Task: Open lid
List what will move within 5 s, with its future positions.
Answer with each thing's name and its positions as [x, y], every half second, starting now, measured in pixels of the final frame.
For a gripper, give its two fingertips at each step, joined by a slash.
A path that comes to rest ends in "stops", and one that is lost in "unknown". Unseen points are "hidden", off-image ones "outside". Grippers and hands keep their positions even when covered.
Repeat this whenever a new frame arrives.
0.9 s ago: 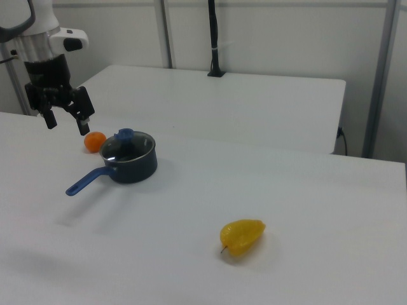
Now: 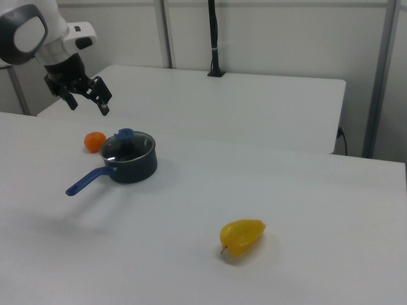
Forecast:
black two-finger gripper: [73, 109]/[105, 114] [86, 119]/[116, 124] [98, 128]/[126, 135] [106, 133]/[131, 139] [109, 133]/[131, 138] [112, 134]/[131, 138] [114, 135]/[132, 139] [116, 136]/[133, 139] [118, 136]/[133, 140] [119, 136]/[132, 139] [118, 133]/[130, 136]

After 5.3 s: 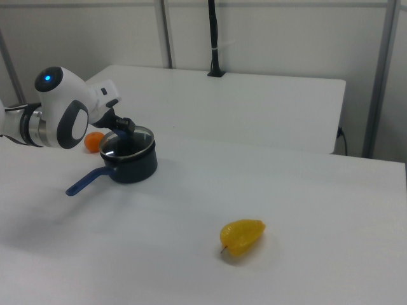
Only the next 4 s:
glass lid with blue knob: [127, 142] [129, 142] [132, 162] [136, 189] [138, 208] [139, 210] stops
black two-finger gripper: [117, 132]/[130, 135] [121, 131]/[133, 134] [124, 151]/[137, 155] [128, 178]/[142, 182] [129, 195]/[145, 200] [127, 191]/[147, 198] [124, 187]/[149, 197] [85, 156]/[113, 164] [51, 128]/[81, 135]

